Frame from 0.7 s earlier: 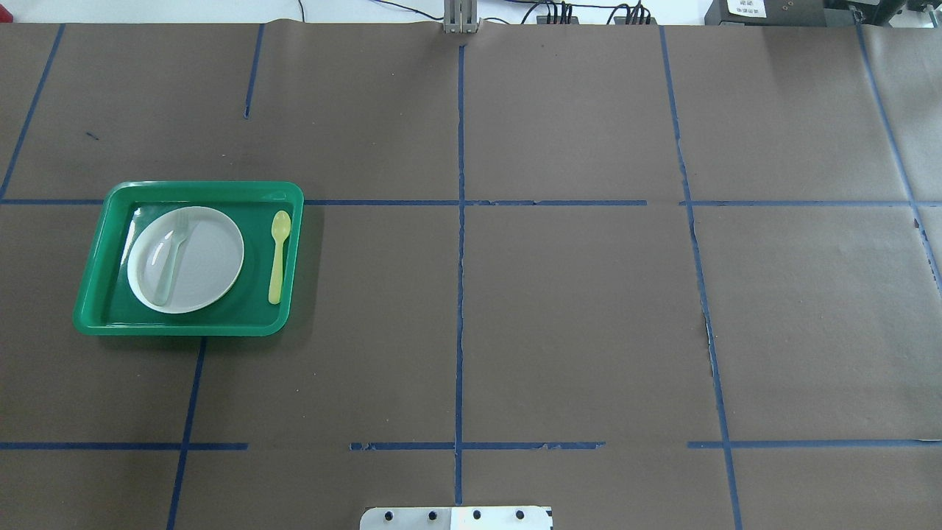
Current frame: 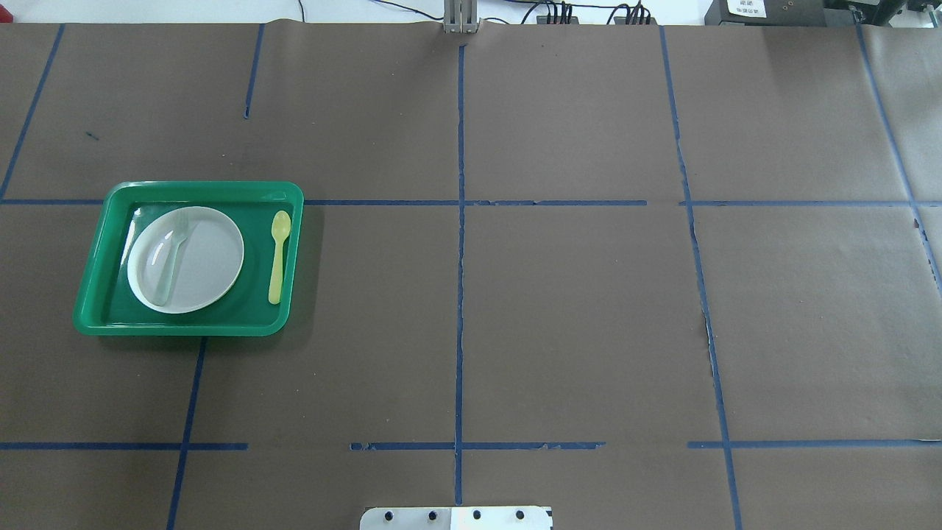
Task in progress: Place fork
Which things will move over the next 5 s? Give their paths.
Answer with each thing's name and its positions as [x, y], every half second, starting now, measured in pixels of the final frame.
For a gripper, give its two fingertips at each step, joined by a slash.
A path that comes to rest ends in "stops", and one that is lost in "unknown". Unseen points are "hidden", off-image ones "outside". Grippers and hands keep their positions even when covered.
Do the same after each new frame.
pale green plastic fork: [172, 259] [172, 259] [172, 259] [172, 259] [172, 259] [172, 259] [172, 259] [174, 259] [177, 260] [151, 255] [112, 244]
robot's left gripper: outside outside [13, 192]/[72, 198] [118, 229]/[173, 232] [138, 256]/[192, 259] [144, 268]/[194, 272] [153, 274]/[189, 277] [161, 276]/[183, 278] [169, 277]/[182, 278] [152, 260]/[165, 260] [97, 264]/[109, 265]

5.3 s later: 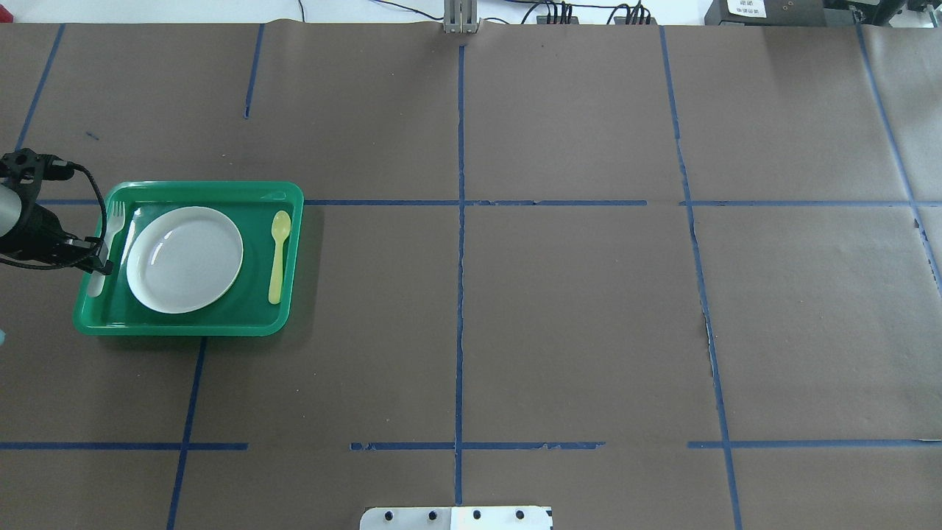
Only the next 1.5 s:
robot's left gripper: [95, 268]/[107, 269] [90, 271]/[110, 271] [32, 249]/[86, 247] outside

